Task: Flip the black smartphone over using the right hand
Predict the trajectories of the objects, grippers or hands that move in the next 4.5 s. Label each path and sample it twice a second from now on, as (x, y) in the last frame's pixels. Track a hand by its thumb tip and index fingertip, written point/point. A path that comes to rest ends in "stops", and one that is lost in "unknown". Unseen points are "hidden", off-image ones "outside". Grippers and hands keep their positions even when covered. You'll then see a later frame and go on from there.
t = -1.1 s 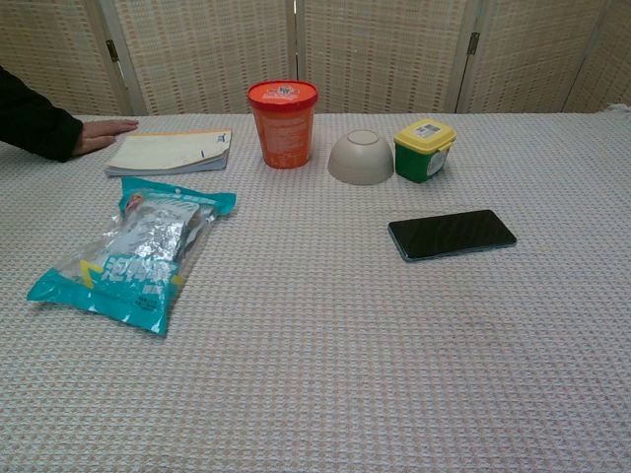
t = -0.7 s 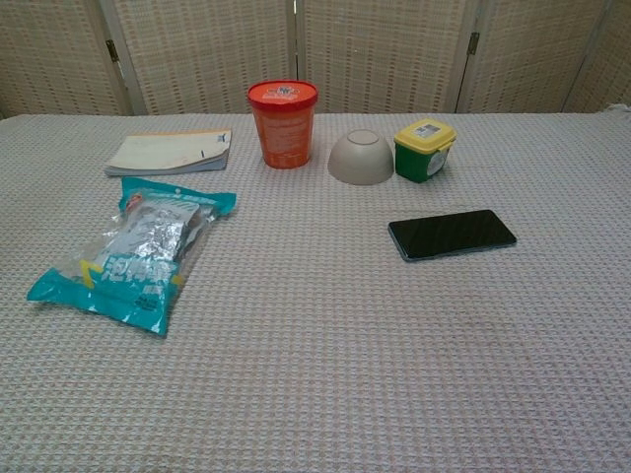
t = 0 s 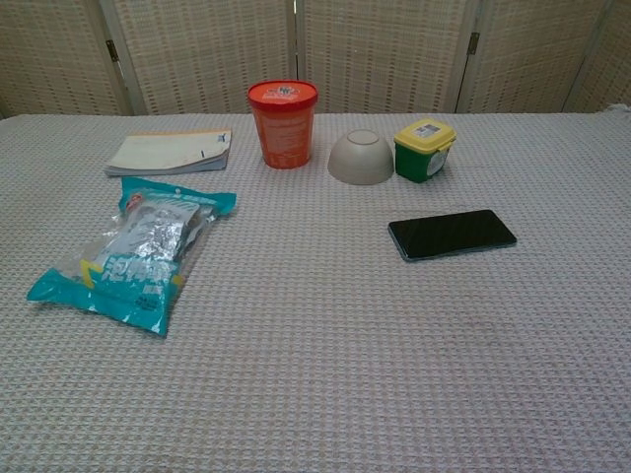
black smartphone with blue back: (452, 235) (452, 235) (452, 235) (451, 235) (447, 233) (435, 225) (439, 228) (455, 228) (448, 234) (448, 234)
right robot hand: outside (566, 230)/(536, 176) (500, 246)/(478, 198) (472, 254)/(454, 212) (462, 250)/(442, 214) (451, 238)/(433, 216) (455, 228)/(437, 220) (462, 209)/(446, 197) (466, 176)/(455, 171) outside

